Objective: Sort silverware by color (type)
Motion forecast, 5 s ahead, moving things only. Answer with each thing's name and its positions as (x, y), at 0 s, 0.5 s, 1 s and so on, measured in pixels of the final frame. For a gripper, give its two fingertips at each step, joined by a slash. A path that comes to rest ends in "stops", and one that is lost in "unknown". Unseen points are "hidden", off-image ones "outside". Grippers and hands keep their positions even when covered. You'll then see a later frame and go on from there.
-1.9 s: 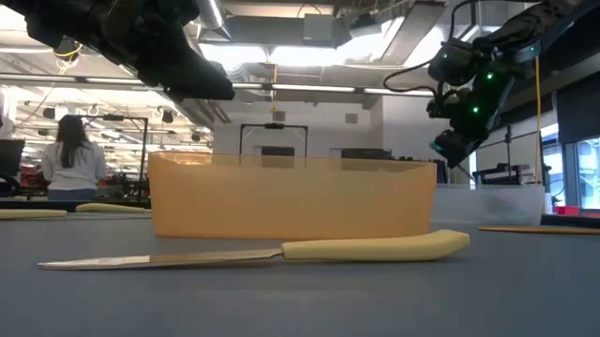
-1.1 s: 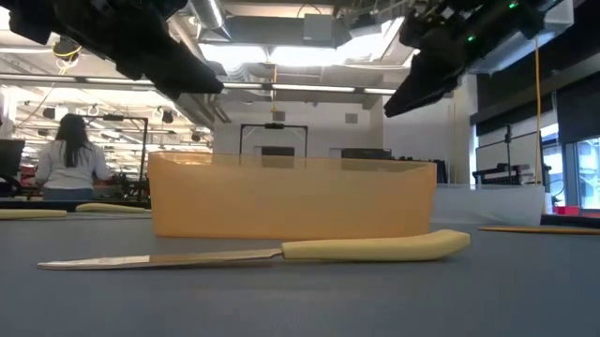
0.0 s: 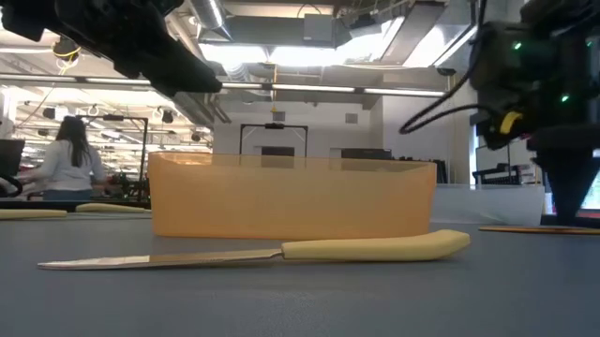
gold utensil: (553, 230) (553, 230) (547, 226) (502, 195) (396, 124) (361, 133) (343, 163) hidden hidden hidden hidden
robot's left gripper: (222, 86)/(216, 77) (217, 92)/(211, 82) (216, 92)/(210, 82) (216, 92)/(210, 83) (217, 92)/(211, 83) (218, 91)/(213, 82) (218, 91)/(213, 82) (217, 92)/(211, 82) (164, 128)/(157, 120) (76, 153)/(75, 156) (57, 191)/(57, 195)
robot's right gripper: (568, 222)/(568, 219) (570, 244)/(568, 240) (563, 237)/(563, 237) (508, 205)/(508, 205) (384, 111)/(384, 111) (324, 104)/(325, 104) (329, 156)/(329, 156) (328, 141)/(334, 140) (340, 87)/(336, 92) (343, 23)/(334, 35) (340, 35)/(333, 44)

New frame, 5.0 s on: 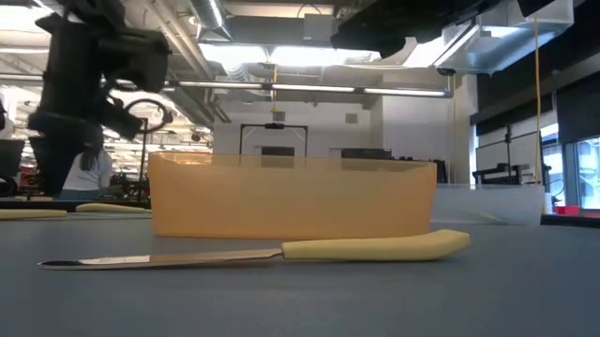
cream-handled knife: (64, 214) (64, 214) (101, 173) (137, 131) (195, 108) (255, 127) (267, 150) hidden hidden hidden hidden
robot's left gripper: (57, 191)/(57, 195) (57, 215)/(55, 218) (58, 220)/(58, 221) (95, 161)/(94, 162) (227, 77)/(227, 75) (264, 141)/(264, 141) (269, 159)/(269, 157) (287, 65)/(288, 52) (305, 29)/(307, 6) (304, 26)/(307, 3) (302, 26)/(304, 2)
robot's right gripper: (340, 35)/(333, 44) (341, 38)/(335, 47) (326, 9)/(323, 23) outside/(320, 12) outside outside outside/(425, 2) outside/(587, 59) outside outside outside

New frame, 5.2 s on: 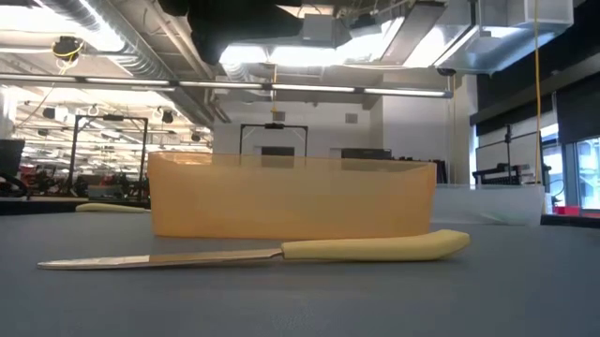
gold fork: hidden (484, 107) (376, 104) (348, 120) (343, 150) (339, 168) hidden hidden hidden hidden hidden
robot's left gripper: (301, 27)/(304, 3) (287, 59)/(286, 44) (286, 65)/(279, 57) (301, 100)/(295, 97) (305, 130)/(303, 129) (304, 133)/(304, 134) (304, 127)/(304, 125) (310, 60)/(308, 48) (356, 148)/(367, 137) (349, 209)/(367, 210) (327, 242)/(340, 247)
robot's right gripper: outside (492, 124)/(492, 124) (376, 115)/(376, 114) (341, 124)/(341, 124) (329, 152)/(329, 152) (332, 167)/(333, 167) (329, 134)/(332, 132) (344, 100)/(338, 104) (434, 39)/(411, 52) outside/(507, 17) outside/(509, 38)

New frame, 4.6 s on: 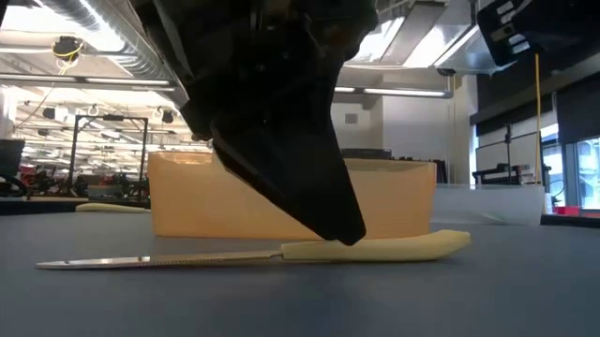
cream-handled knife: (257, 252) (262, 250) (267, 249) (277, 219) (299, 112) (305, 122) hidden hidden hidden hidden hidden
robot's left gripper: (336, 232)/(353, 233) (325, 246)/(338, 253) (321, 262)/(329, 268) (322, 232)/(325, 234) (320, 55)/(323, 54) (314, 121)/(316, 124) (316, 174)/(317, 177) (288, 123)/(288, 125) (226, 86)/(228, 88) (173, 128)/(178, 132) (142, 173)/(146, 178)
robot's right gripper: outside/(523, 22) outside/(509, 36) outside/(506, 35) outside/(502, 32) (466, 48)/(441, 52) (410, 98)/(401, 91) (393, 118)/(390, 110) (386, 129)/(383, 120) (388, 150)/(384, 143) (391, 153)/(387, 147) (383, 145)/(379, 140)

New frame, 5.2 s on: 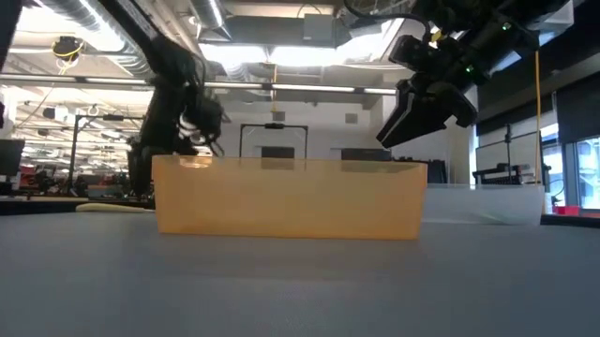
cream-handled knife: (139, 209) (139, 209) (139, 209) (146, 196) (182, 157) (230, 111) (269, 100) (280, 125) hidden hidden hidden
robot's left gripper: (133, 189)/(137, 194) (123, 205)/(127, 209) (127, 214)/(129, 215) (134, 199)/(135, 200) (172, 153)/(172, 154) (225, 122)/(225, 121) (269, 96)/(268, 93) (271, 149)/(269, 146) (190, 123)/(189, 117) (49, 104)/(55, 98) outside
robot's right gripper: (383, 145)/(379, 140) (383, 145)/(379, 140) (383, 145)/(379, 140) (383, 145)/(379, 140) (382, 144)/(378, 139) (380, 142)/(376, 138) (381, 143)/(377, 138) (383, 145)/(379, 140) (378, 140)/(374, 135) (379, 138)/(374, 136) (412, 150)/(399, 151)

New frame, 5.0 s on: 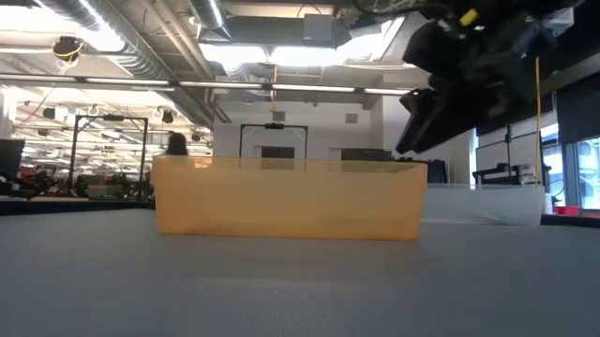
cream-handled knife: hidden hidden hidden hidden hidden hidden hidden hidden (80, 72) (236, 59) (288, 104)
robot's left gripper: outside outside outside outside outside outside outside outside (82, 82)/(81, 81) (246, 55)/(247, 55) (286, 109)/(286, 109)
robot's right gripper: (412, 150)/(399, 151) (438, 149)/(417, 151) (431, 143)/(411, 145) (437, 152)/(416, 153) (437, 152)/(416, 153) (437, 152)/(416, 153) (434, 149)/(414, 151) (418, 137)/(401, 139) (420, 85)/(404, 92) (434, 67)/(417, 76) (441, 85)/(426, 95)

